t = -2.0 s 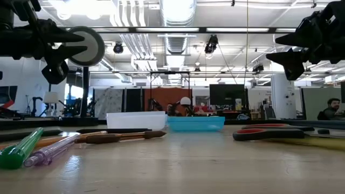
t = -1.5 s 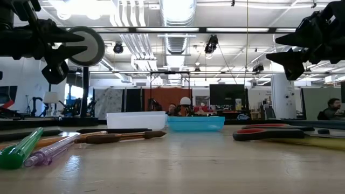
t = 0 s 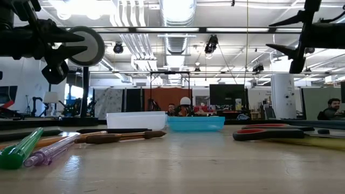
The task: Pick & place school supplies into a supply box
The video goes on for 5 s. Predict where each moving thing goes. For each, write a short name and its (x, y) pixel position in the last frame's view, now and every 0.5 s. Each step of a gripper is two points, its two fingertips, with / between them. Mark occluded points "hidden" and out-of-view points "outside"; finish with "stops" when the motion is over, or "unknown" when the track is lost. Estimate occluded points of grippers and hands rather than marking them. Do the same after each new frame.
robot's left gripper: (85, 55)/(84, 49) (89, 49)/(89, 42) (90, 66)/(91, 60) (76, 65)/(77, 64) (57, 91)/(59, 89) (45, 104)/(57, 98) (30, 113)/(38, 110) (28, 126)/(32, 121) (24, 125)/(27, 118) stops
robot's right gripper: (267, 28)/(264, 45) (251, 44)/(253, 60) (242, 77)/(253, 88) (242, 89)/(253, 99) (244, 101)/(256, 111) (242, 103)/(253, 112) (260, 93)/(270, 103) (275, 80)/(291, 90) (262, 121)/(278, 121) (265, 123)/(279, 123) (270, 132)/(279, 132)

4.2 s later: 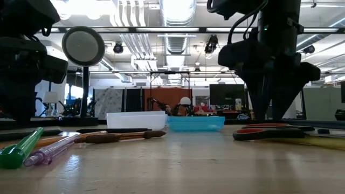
red and black scissors: (277, 133) (277, 133) (277, 133) (271, 117) (243, 64) (181, 87) (145, 102) (145, 105) (145, 108) hidden hidden
white plastic supply box: (137, 121) (137, 121) (137, 121) (137, 121) (137, 121) (137, 121) (138, 121) (141, 121) (145, 121) (149, 121) (149, 121)
blue plastic box lid: (196, 124) (196, 124) (196, 124) (196, 124) (196, 124) (196, 124) (196, 124) (198, 124) (200, 123) (204, 123) (204, 123)
robot's left gripper: (24, 122)/(27, 115) (23, 124)/(27, 116) (24, 124)/(28, 116) (24, 124)/(28, 117) (29, 123)/(33, 116) (45, 110)/(50, 102) (65, 95)/(71, 86) (65, 95)/(72, 86) (69, 93)/(76, 84) (45, 101)/(53, 92) (34, 121)/(48, 116)
robot's right gripper: (260, 120)/(276, 120) (264, 126)/(275, 126) (262, 132)/(272, 132) (271, 139)/(276, 139) (235, 80)/(236, 81) (161, 82)/(161, 83) (145, 109)/(146, 109) (142, 89)/(143, 89) (148, 111)/(150, 112) (152, 88)/(158, 89) (189, 95)/(198, 94)

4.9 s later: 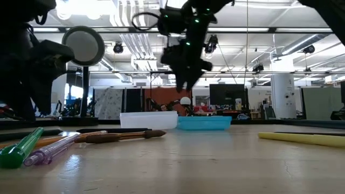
dark grey pen: (28, 135) (27, 135) (31, 134) (91, 111) (134, 94) hidden hidden hidden hidden hidden hidden
robot's left gripper: (31, 120)/(45, 114) (29, 140)/(41, 139) (39, 141)/(40, 141) (112, 67)/(112, 67) (137, 105)/(140, 104) (139, 77)/(145, 72) (133, 68)/(137, 62) (125, 74)/(129, 69) (122, 76)/(125, 72) (112, 81)/(115, 78) (94, 82)/(98, 78)
robot's right gripper: (181, 93)/(189, 93) (211, 93)/(220, 93) (240, 92)/(250, 91) (238, 84)/(247, 87) (236, 90)/(246, 92) (266, 96)/(264, 99) (316, 83)/(304, 90) (323, 132)/(315, 131) (318, 156)/(315, 154) (226, 83)/(227, 83) (159, 85)/(160, 86)

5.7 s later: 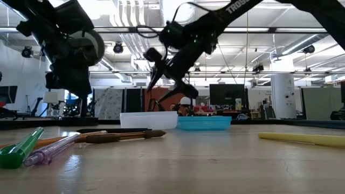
black marker pen: (114, 131) (114, 131) (114, 131) (115, 131) (122, 124) (134, 112) (143, 102) hidden hidden hidden hidden
robot's left gripper: (86, 97)/(90, 92) (86, 104)/(86, 100) (99, 117)/(97, 116) (100, 137)/(99, 139) (91, 119)/(91, 119) (137, 75)/(138, 74) (148, 95)/(152, 91) (122, 76)/(128, 72) (101, 71)/(104, 68) (91, 73)/(93, 69) (91, 72)/(93, 68)
robot's right gripper: (147, 93)/(157, 101) (192, 74)/(198, 77) (210, 77)/(216, 80) (222, 85)/(228, 87) (221, 85)/(227, 86) (212, 75)/(219, 79) (215, 77)/(222, 79) (244, 76)/(253, 83) (270, 82)/(290, 90) (288, 121)/(307, 121) (301, 152)/(312, 151)

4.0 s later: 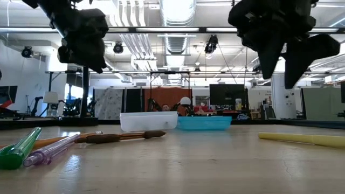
yellow highlighter: (306, 140) (305, 139) (304, 139) (257, 129) (170, 104) (149, 109) hidden hidden hidden hidden hidden
robot's left gripper: (101, 71)/(104, 68) (91, 73)/(93, 69) (91, 72)/(93, 68) (91, 73)/(94, 69) (77, 74)/(80, 70) (72, 77)/(76, 72) (75, 99)/(82, 94) (92, 105)/(101, 100) (0, 90)/(10, 82) outside (5, 95)/(5, 95)
robot's right gripper: (270, 82)/(290, 90) (288, 121)/(307, 121) (301, 152)/(312, 151) (261, 137)/(262, 138) (153, 86)/(153, 87) (140, 99)/(149, 104) (183, 73)/(197, 77) (223, 74)/(234, 81) (236, 84)/(239, 91) (228, 84)/(231, 91) (217, 72)/(218, 82)

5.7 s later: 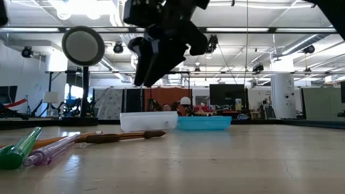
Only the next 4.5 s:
robot's right gripper: (147, 87)/(138, 86) (132, 87)/(129, 88) (127, 87)/(127, 87) (124, 86)/(124, 86) (130, 93)/(130, 93) (132, 97)/(132, 97) (102, 101)/(102, 101) (80, 96)/(80, 96) (92, 112)/(89, 110) (101, 126)/(94, 121)

